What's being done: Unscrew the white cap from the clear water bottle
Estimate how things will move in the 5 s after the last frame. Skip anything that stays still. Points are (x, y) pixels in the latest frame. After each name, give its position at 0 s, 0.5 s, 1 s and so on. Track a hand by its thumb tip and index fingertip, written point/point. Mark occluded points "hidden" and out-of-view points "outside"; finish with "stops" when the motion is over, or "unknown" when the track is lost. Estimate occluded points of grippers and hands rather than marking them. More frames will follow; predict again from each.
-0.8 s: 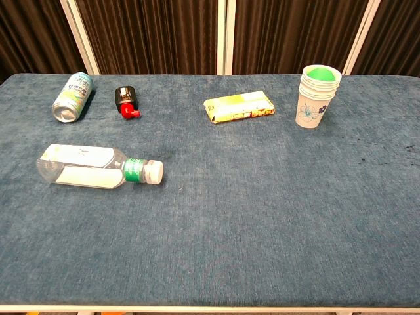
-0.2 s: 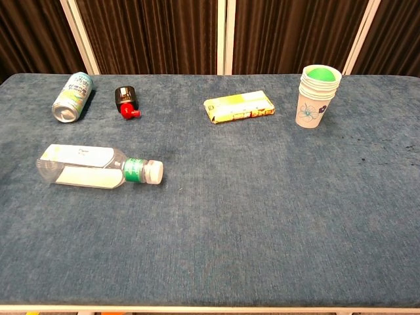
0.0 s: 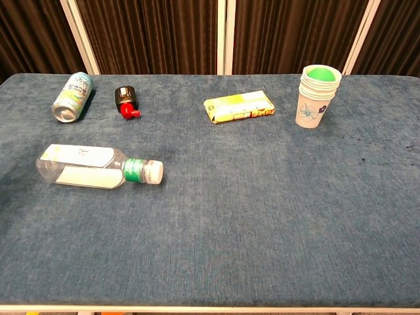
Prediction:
clear water bottle: (96, 167) (96, 167) (102, 160) (145, 112) (188, 69) (199, 68) (203, 68) (204, 69) (207, 72) (211, 77) (211, 78)
white bottle cap: (155, 172) (155, 172) (162, 160) (208, 76) (254, 4) (271, 2) (275, 4) (276, 7) (279, 12) (284, 17) (287, 15)
left robot hand: outside outside (85, 175)/(101, 138) (127, 132)/(135, 99) (166, 97)/(173, 64) (179, 96)/(187, 62) (183, 96)/(191, 62) (184, 98)/(192, 64) (185, 101)/(194, 68) (188, 106)/(196, 73) (188, 107)/(196, 74)
right robot hand: outside outside outside outside outside (321, 15)/(290, 0) (299, 38)/(271, 0) (308, 33)/(275, 0) (311, 36)/(277, 0) (309, 41)/(275, 0) (309, 48)/(267, 2)

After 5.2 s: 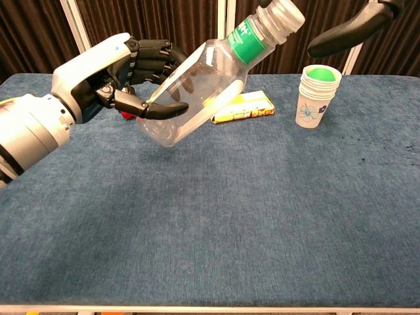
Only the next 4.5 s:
clear water bottle: (211, 77) (211, 73) (209, 67) (207, 65) (203, 69) (185, 95) (157, 135) (138, 165) stops
white bottle cap: (287, 13) (285, 9) (283, 0) (277, 0) (284, 1) (313, 4) (328, 51) (322, 125) (282, 181) (248, 203)
left robot hand: (188, 106)/(196, 74) (189, 103)/(196, 71) (189, 99)/(195, 66) (187, 96)/(193, 64) (183, 99)/(189, 67) (165, 119)/(171, 86) (139, 149)/(150, 111) (117, 172)/(138, 129) (58, 147)/(75, 92) outside
right robot hand: (310, 51)/(264, 4) (301, 28)/(271, 0) (294, 1)/(270, 0) (282, 0)/(269, 0) (289, 2)/(276, 0) (316, 11)/(303, 0) (332, 64)/(317, 38) (324, 136)/(308, 116) (304, 171)/(283, 146) outside

